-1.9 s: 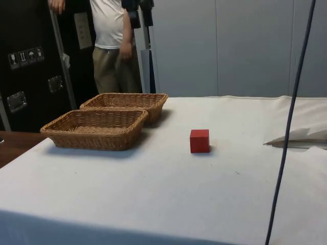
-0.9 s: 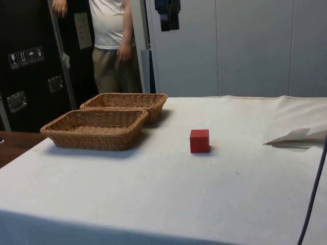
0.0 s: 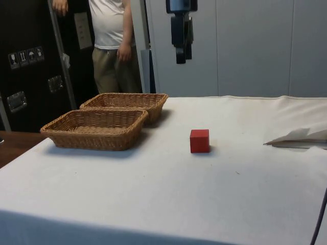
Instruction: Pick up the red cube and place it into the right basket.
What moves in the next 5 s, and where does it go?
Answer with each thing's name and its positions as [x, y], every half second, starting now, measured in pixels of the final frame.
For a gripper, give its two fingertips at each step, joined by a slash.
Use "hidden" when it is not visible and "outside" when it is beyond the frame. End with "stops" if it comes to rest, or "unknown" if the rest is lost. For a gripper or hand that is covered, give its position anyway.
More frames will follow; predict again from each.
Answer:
red cube: [200, 141] [200, 141] [200, 141] [200, 141] [200, 141] [200, 141] [200, 141] [200, 141] [199, 142] [197, 144] [193, 133]
black robot gripper: [181, 63]/[188, 59] [190, 85]/[196, 79] [192, 98]/[198, 90] [194, 111]/[200, 101] [196, 124]/[201, 112] [196, 129]/[202, 117] [196, 134]/[202, 122] [196, 140]/[203, 128] [196, 146]/[202, 136] [195, 147]/[199, 140] [192, 136]/[196, 130]

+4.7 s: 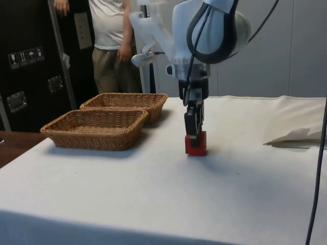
red cube: [196, 143] [192, 127] [182, 107] [173, 90] [165, 78] [157, 69] [149, 67] [141, 72] [137, 81] [135, 87] [135, 92]
black robot gripper: [194, 146]/[198, 139] [190, 129]/[194, 124] [180, 109]/[185, 105] [171, 91]/[176, 88] [162, 79]/[168, 76] [154, 70]/[160, 67] [145, 68]/[152, 66] [137, 74]/[145, 71] [134, 83]/[142, 80] [132, 89]/[140, 85] [132, 95]/[140, 91]

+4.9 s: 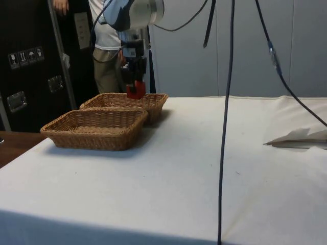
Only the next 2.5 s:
red cube: [135, 90] [135, 101] [135, 104] stops
black robot gripper: [132, 92]/[140, 89] [132, 103]/[140, 99] [129, 104]/[142, 99] [126, 99]/[140, 93] [119, 89]/[134, 83] [115, 82]/[129, 76]

